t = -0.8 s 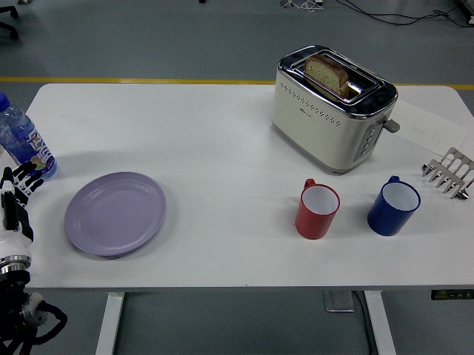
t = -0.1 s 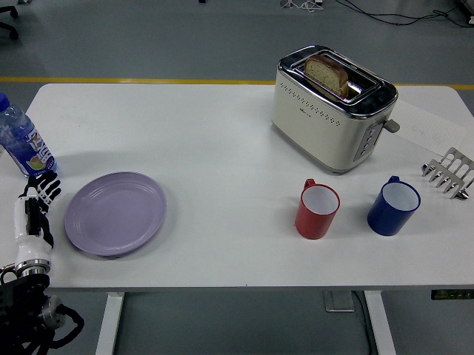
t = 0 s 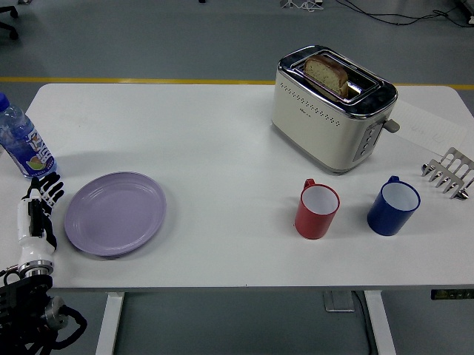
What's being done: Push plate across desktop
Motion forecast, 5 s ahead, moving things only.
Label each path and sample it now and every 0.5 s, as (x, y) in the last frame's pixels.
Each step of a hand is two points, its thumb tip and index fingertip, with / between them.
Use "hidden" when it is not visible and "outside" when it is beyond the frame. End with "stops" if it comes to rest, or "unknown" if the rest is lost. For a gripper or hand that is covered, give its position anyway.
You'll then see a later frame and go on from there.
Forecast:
purple plate: (116, 214) (116, 214) (136, 206) (161, 206) (192, 207) (207, 205) stops
black and white robot hand: (35, 178)/(55, 174) (47, 177)/(67, 172) (73, 173)/(91, 167) (103, 169)/(121, 164) (134, 160)/(153, 157) (159, 157)/(179, 154) (174, 151)/(194, 148) (140, 134)/(165, 130) (62, 131)/(89, 127) (6, 141)/(25, 136) (0, 159)/(4, 152)

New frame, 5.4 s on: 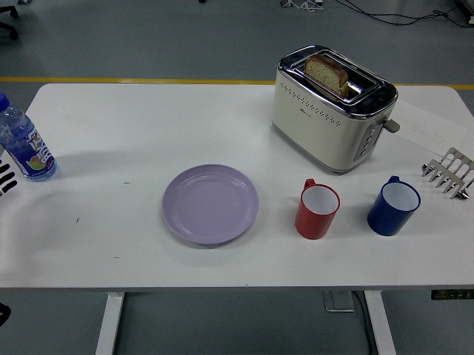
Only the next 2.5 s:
black and white robot hand: (0, 170)/(1, 161) (0, 177)/(12, 159) (0, 177)/(10, 158) (0, 178)/(9, 159) (0, 179)/(11, 160) (0, 180)/(14, 162)

